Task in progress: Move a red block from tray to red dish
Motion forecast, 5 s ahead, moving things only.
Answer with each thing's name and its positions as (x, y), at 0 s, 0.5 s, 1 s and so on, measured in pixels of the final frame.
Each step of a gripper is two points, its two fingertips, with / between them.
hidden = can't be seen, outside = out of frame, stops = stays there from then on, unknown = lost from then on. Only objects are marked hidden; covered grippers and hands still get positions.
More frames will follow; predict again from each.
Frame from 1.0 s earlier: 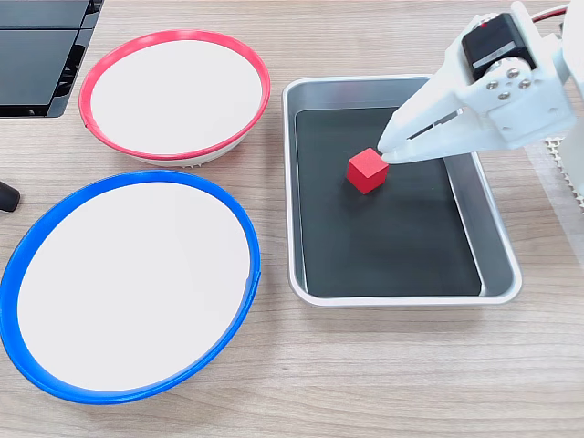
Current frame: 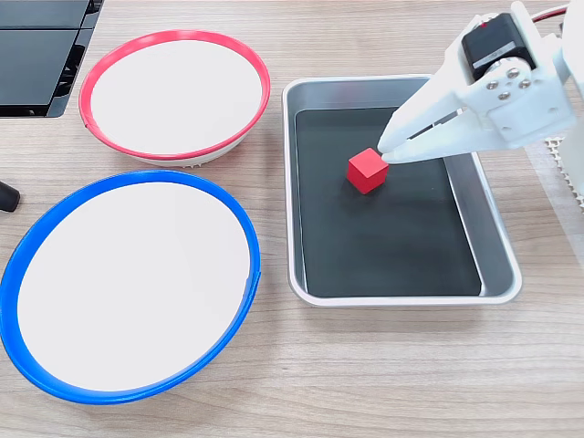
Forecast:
red block: (367, 171) (367, 171) (367, 171) (367, 171) (367, 172) (381, 156) (242, 28) (192, 90) (173, 121) stops
white robot gripper: (380, 149)/(384, 159) (384, 135)/(389, 144) (380, 110)/(397, 110) (351, 150)/(395, 138) (357, 182)/(391, 170) (366, 162)/(398, 151) outside (158, 67)/(218, 60) outside (376, 88)/(381, 102) (381, 111)/(385, 125)

